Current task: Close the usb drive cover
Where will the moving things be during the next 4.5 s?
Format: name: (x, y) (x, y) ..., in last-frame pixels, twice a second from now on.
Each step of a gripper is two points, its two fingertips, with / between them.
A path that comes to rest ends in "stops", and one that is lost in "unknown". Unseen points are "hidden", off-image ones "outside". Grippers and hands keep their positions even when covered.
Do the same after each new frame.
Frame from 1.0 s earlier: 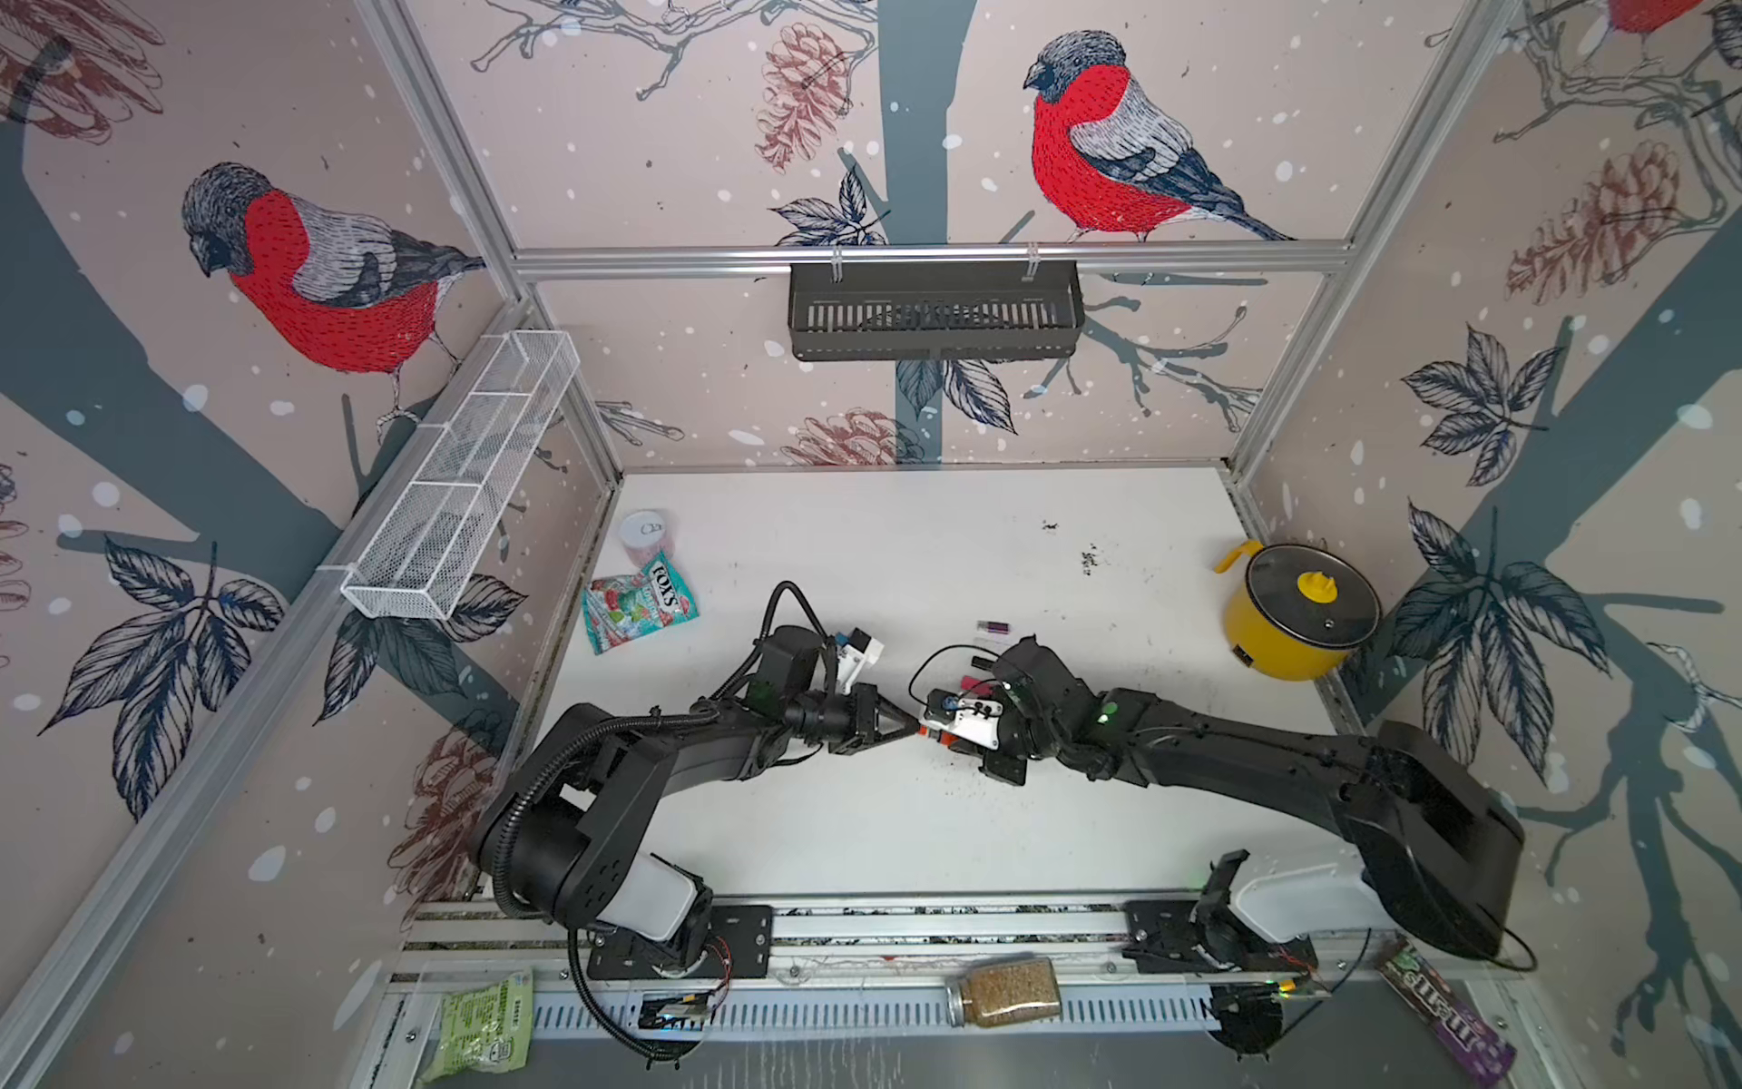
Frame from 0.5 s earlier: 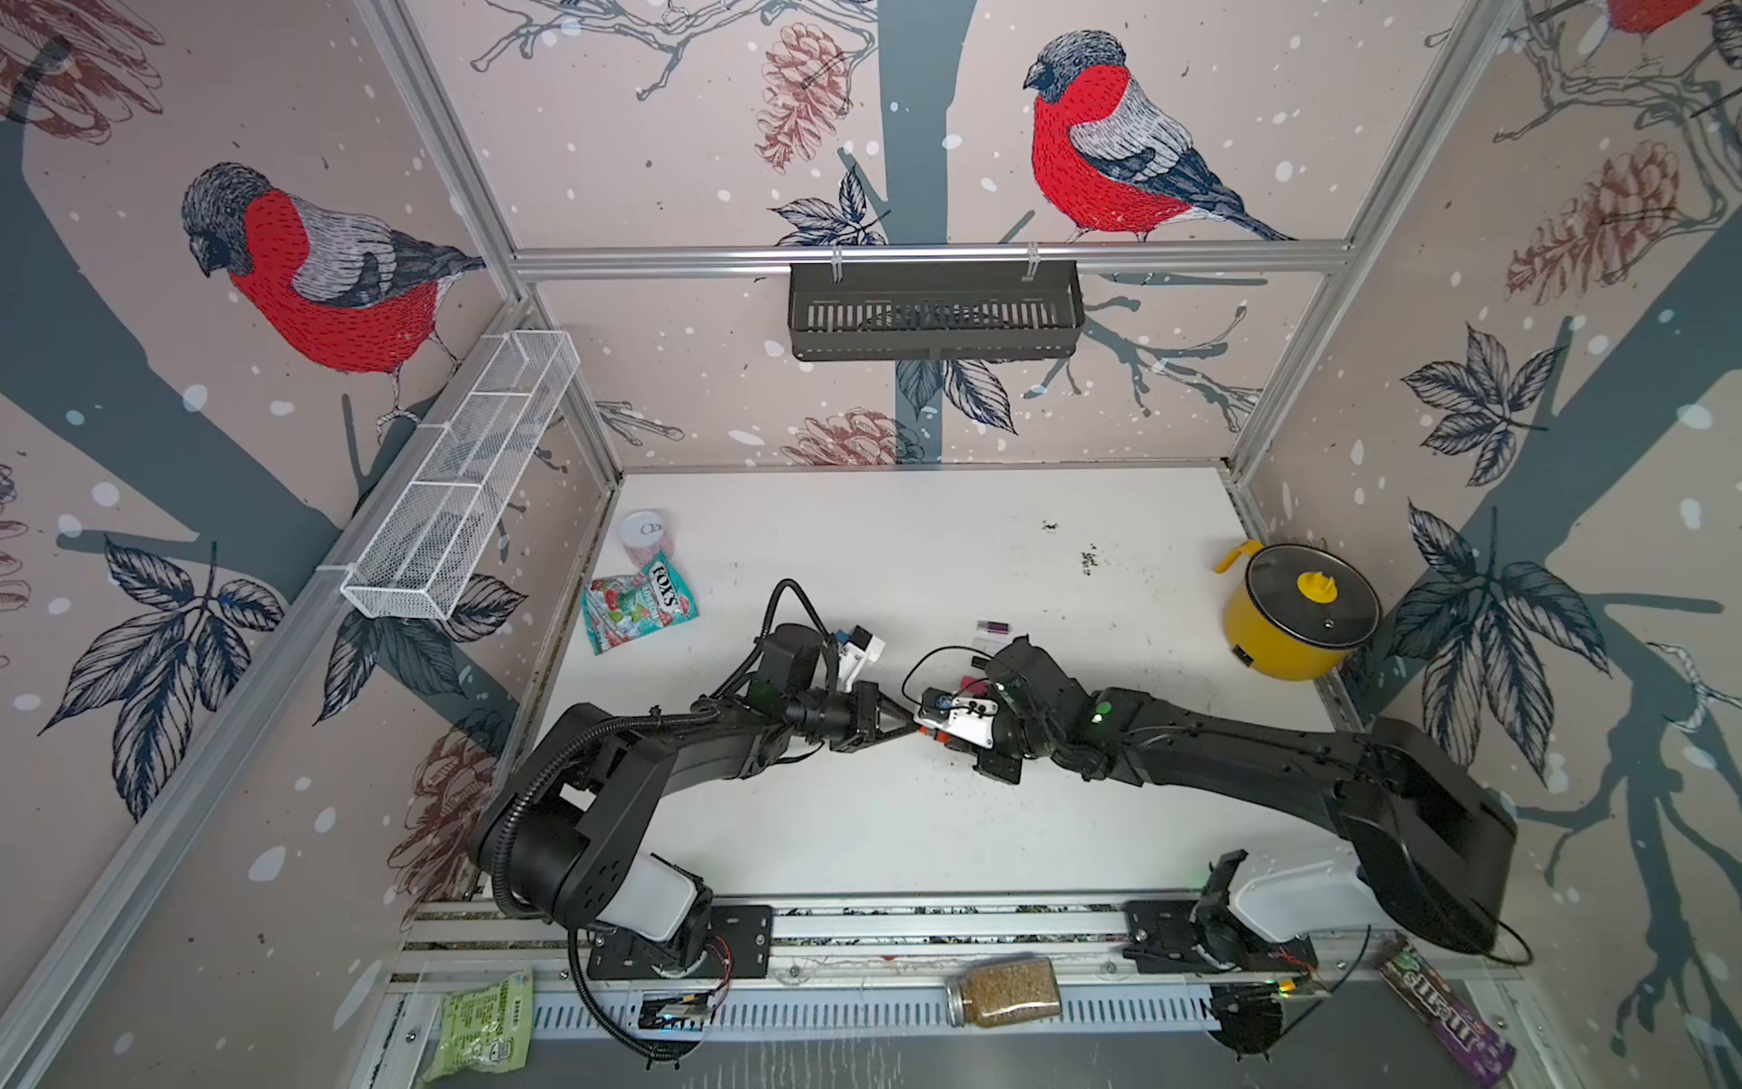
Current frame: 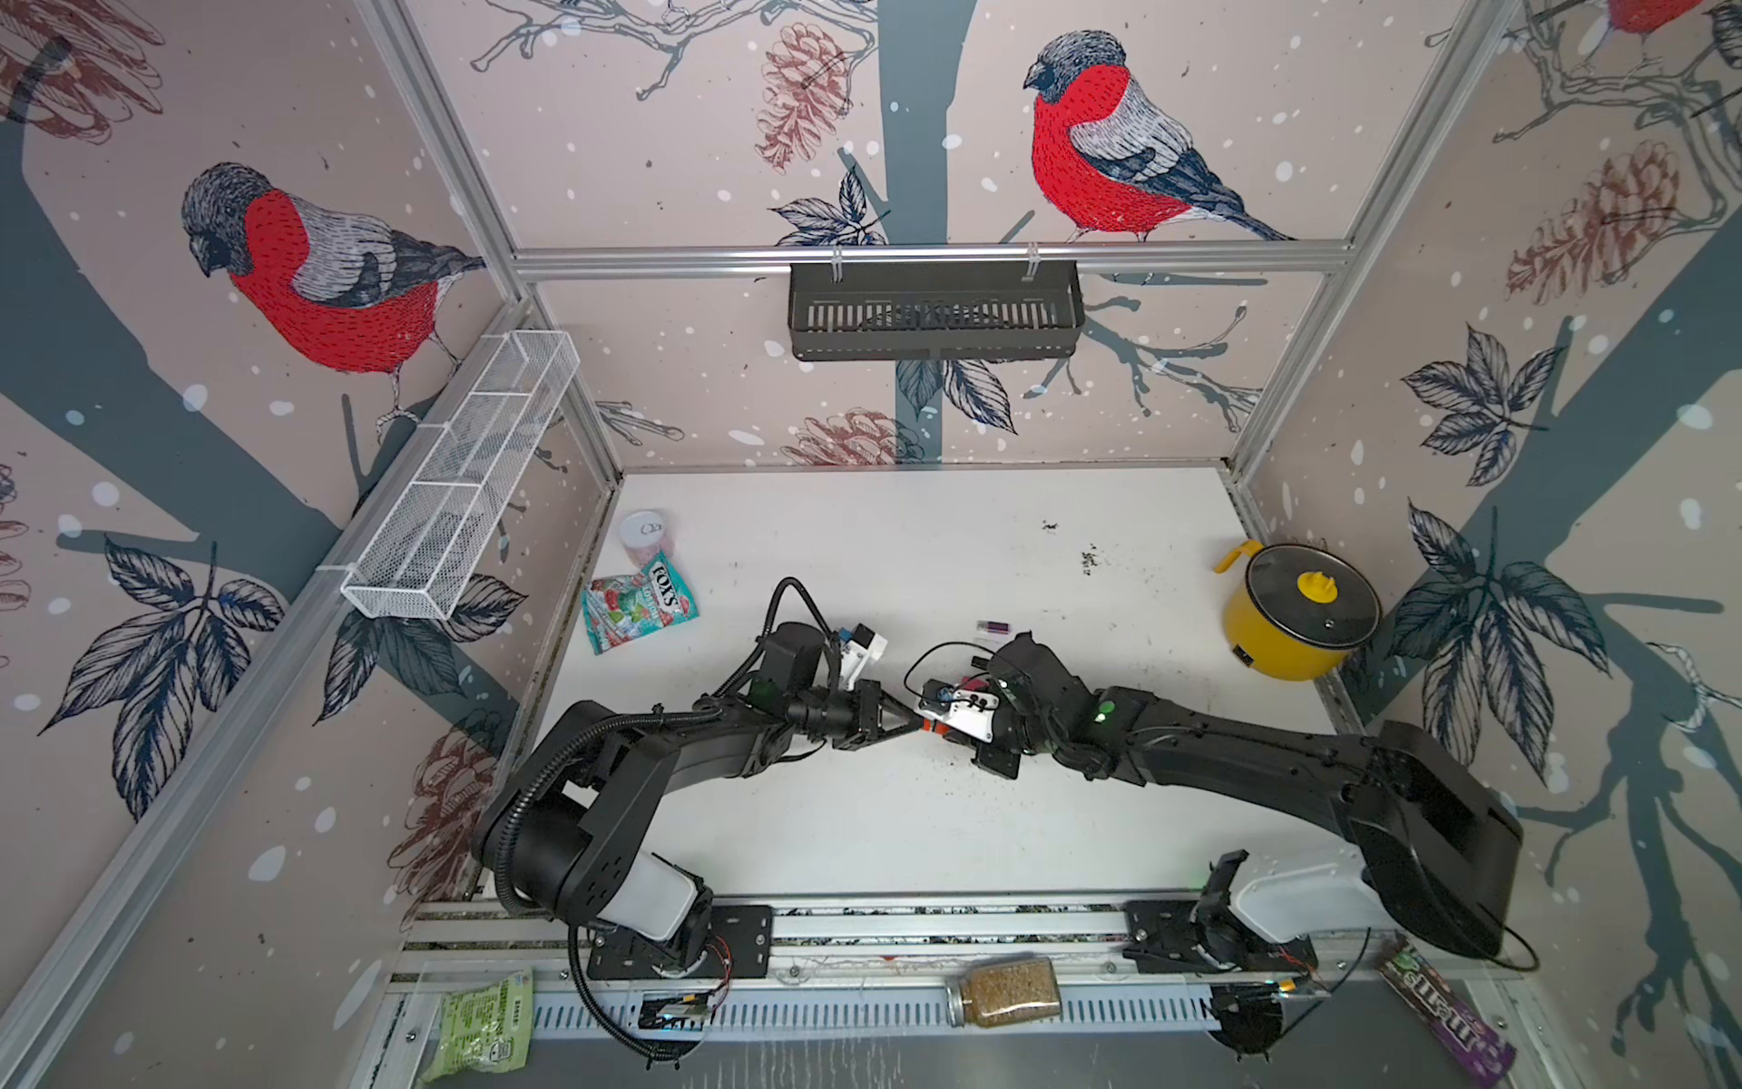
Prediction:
orange usb drive: (934, 727) (936, 727) (940, 727) (954, 732) (964, 732) stops
robot's left gripper: (921, 724)/(922, 723) (923, 724)/(924, 724) (931, 727)/(933, 726) (933, 720)/(939, 718) (908, 708)/(923, 704) (907, 710)/(922, 706) (891, 692)/(906, 688) (749, 633)/(789, 629) (683, 621)/(731, 614) (672, 610)/(738, 602)
robot's right gripper: (947, 735)/(949, 723) (943, 734)/(946, 722) (949, 734)/(951, 722) (961, 739)/(963, 726) (970, 735)/(975, 723) (970, 738)/(976, 725) (974, 706)/(994, 671) (1128, 640)/(1197, 634) (1131, 624)/(1200, 623) (1132, 613)/(1201, 611)

